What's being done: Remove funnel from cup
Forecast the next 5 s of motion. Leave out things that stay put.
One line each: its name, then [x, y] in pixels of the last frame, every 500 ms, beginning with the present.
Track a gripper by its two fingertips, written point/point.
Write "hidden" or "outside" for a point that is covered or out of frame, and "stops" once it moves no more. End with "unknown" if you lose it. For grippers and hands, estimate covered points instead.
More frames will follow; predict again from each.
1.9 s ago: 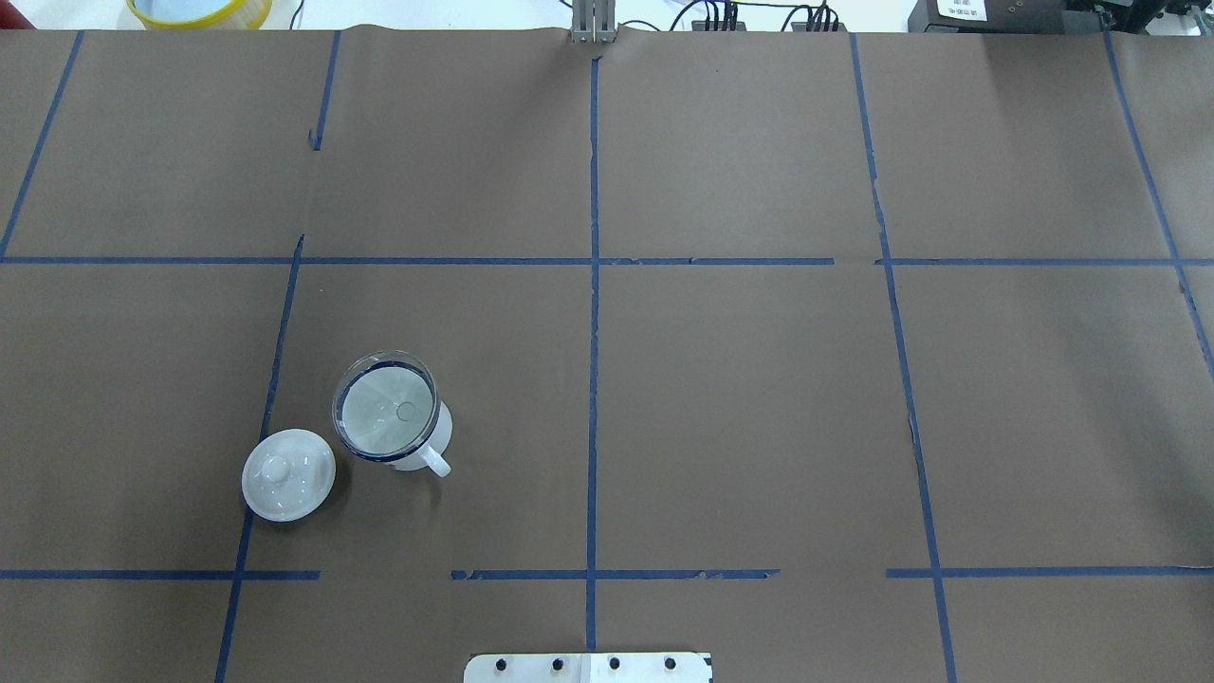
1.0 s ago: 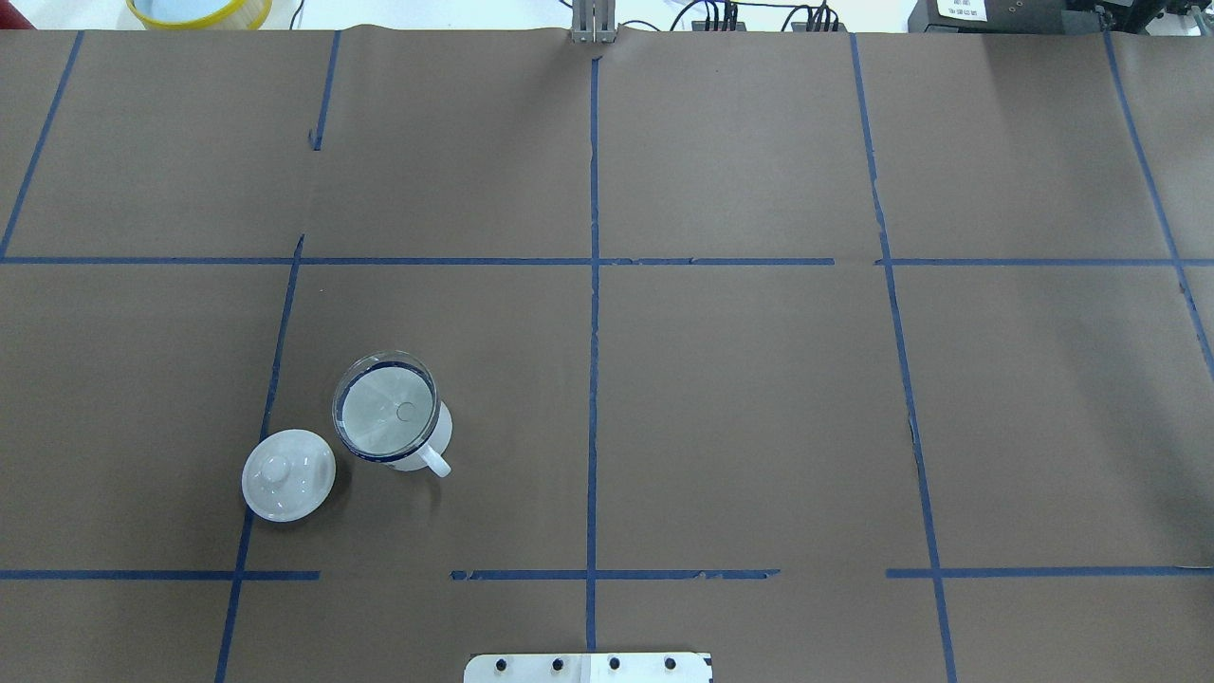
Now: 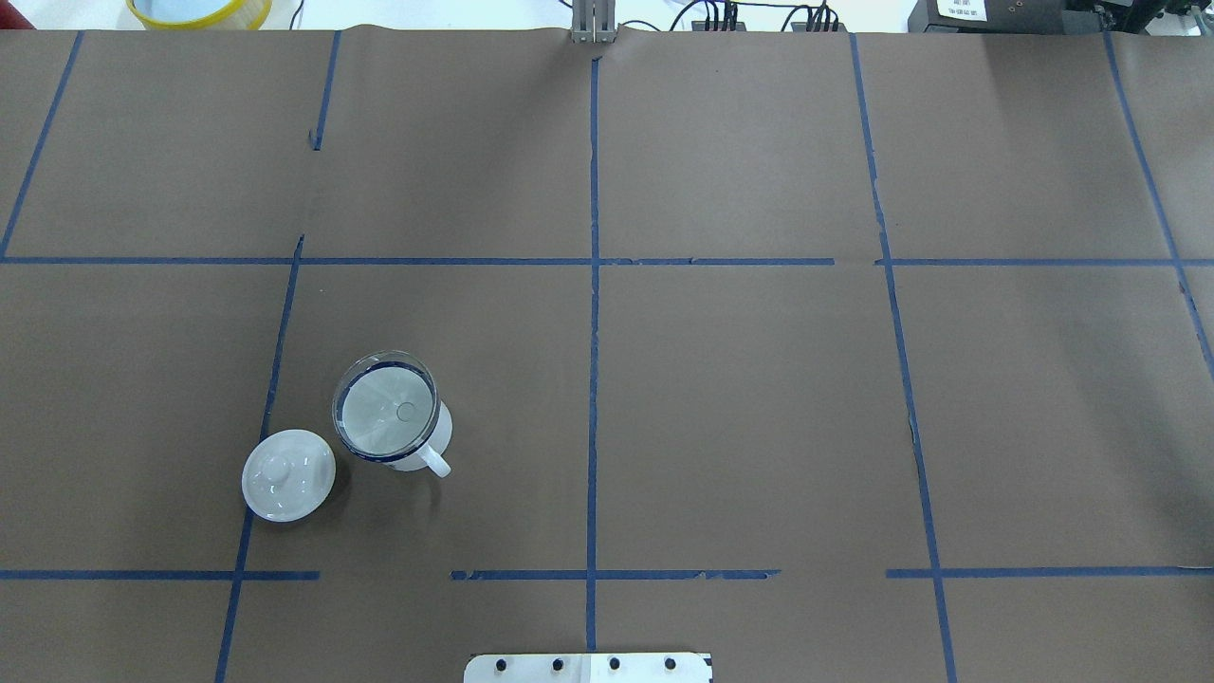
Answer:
clear glass funnel: [387, 404] [387, 404] [387, 404] [387, 404] [388, 403] [371, 386] [336, 326] [355, 212] [387, 156] [393, 168] [403, 178]
robot's left gripper: outside [104, 226]/[180, 212] [322, 324]/[397, 296] [397, 384]/[469, 357] [417, 386]/[457, 372] [424, 376]/[427, 375] [378, 295]/[381, 293] [386, 156]/[388, 154] [396, 106]/[397, 103] [396, 128]/[397, 126] [401, 137]/[403, 131]

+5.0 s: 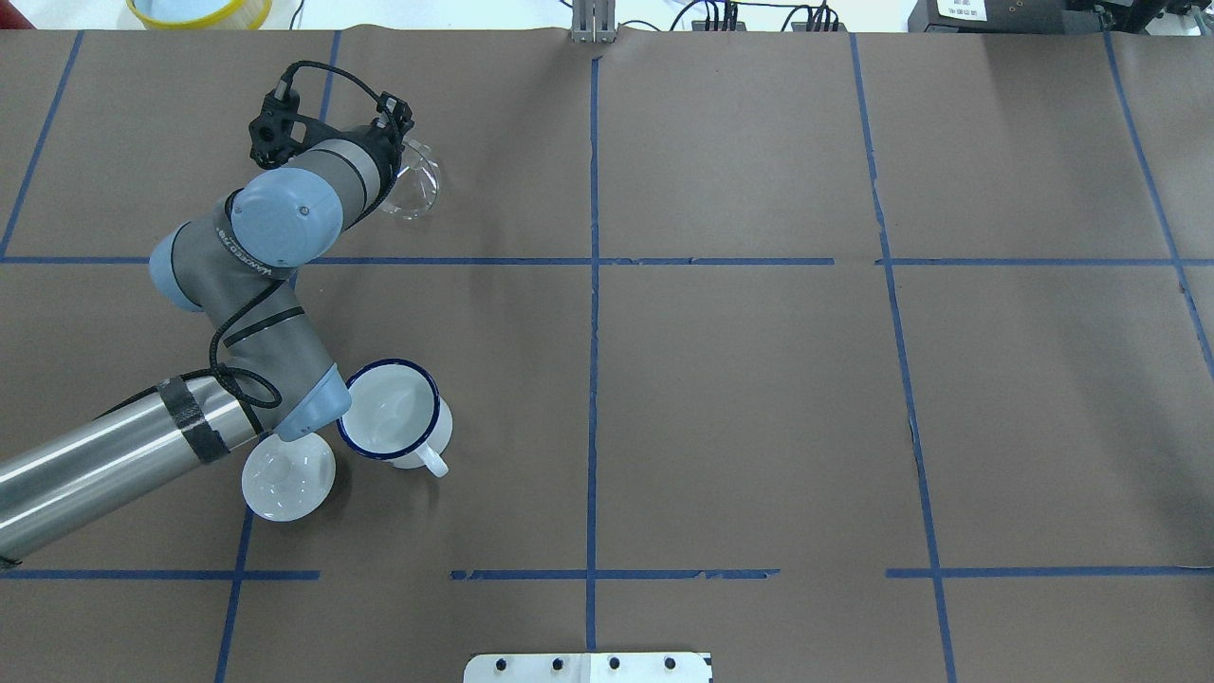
white round lid: [288, 474] [288, 474] [288, 474] [288, 474] [288, 474] [288, 474] [288, 474] [288, 474] [288, 474] [290, 473] [257, 478]
robot's left gripper: [400, 138]/[404, 129] [386, 158]/[418, 101] [288, 208]/[351, 165] [95, 317]/[179, 303] [174, 414]/[253, 411] [224, 441]/[300, 436] [242, 456]/[311, 452] [250, 465]/[312, 462] [257, 467]/[306, 465] [267, 466]/[295, 465] [233, 469]/[263, 468]

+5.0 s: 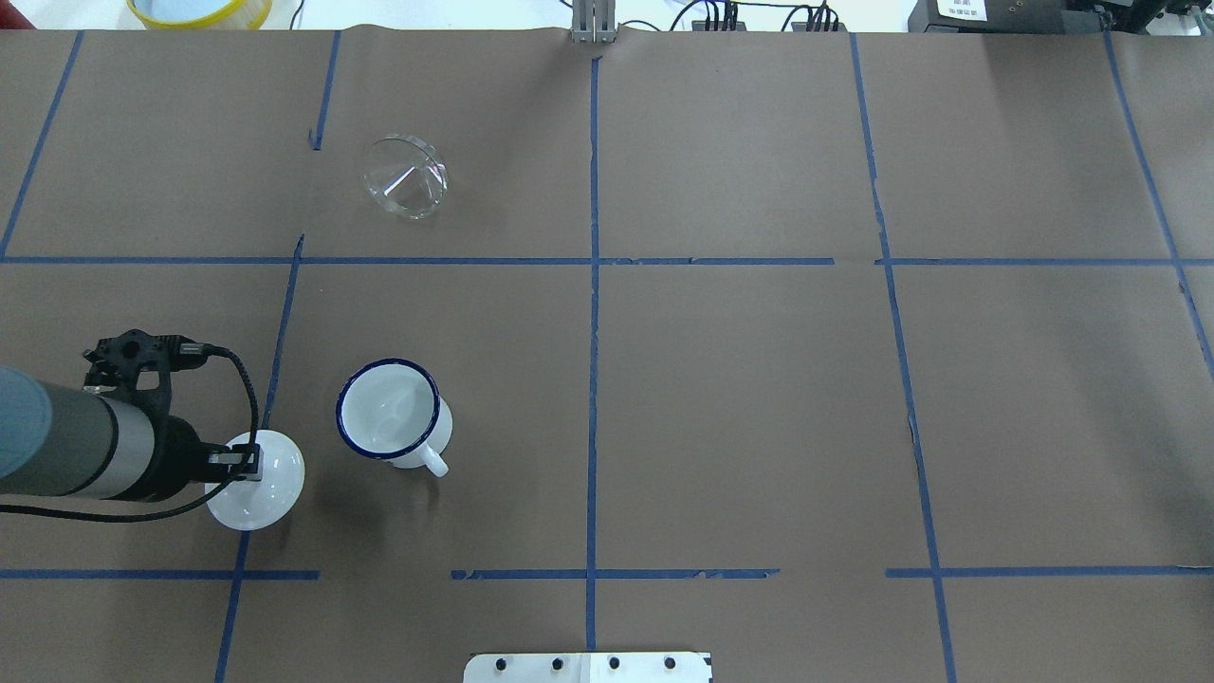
white round lid: [254, 478] [243, 458] [318, 423] [365, 401] [372, 399] [378, 397] [381, 397] [380, 397] [381, 400] stops
robot's left gripper: [227, 470]/[258, 469] [207, 450]/[239, 447] [293, 409]/[326, 406] [351, 390]/[383, 387] [357, 388]/[388, 385] [358, 389]/[389, 386] [356, 387]/[388, 384] [355, 388]/[386, 385] [357, 391]/[389, 388] stops

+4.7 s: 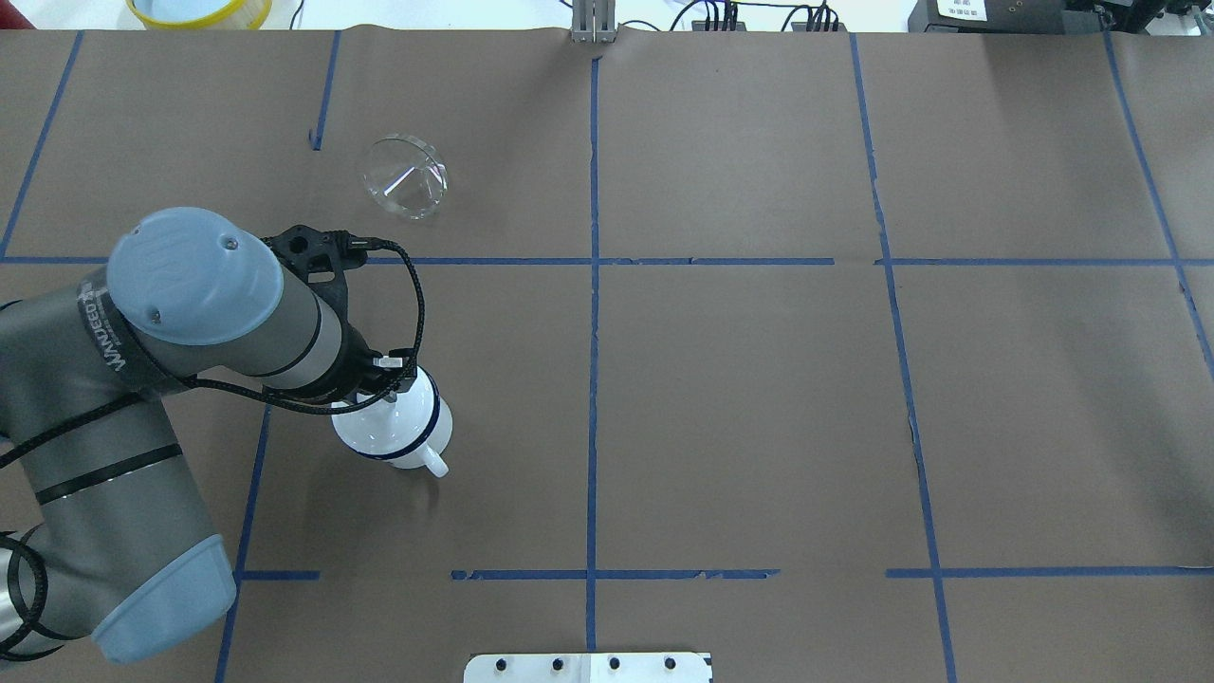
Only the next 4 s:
robot's left gripper: [358, 396]/[390, 393] [359, 399]/[391, 396] [360, 402]/[393, 399] [327, 400]/[410, 394] [232, 322]/[316, 333] outside/[38, 246] outside outside outside

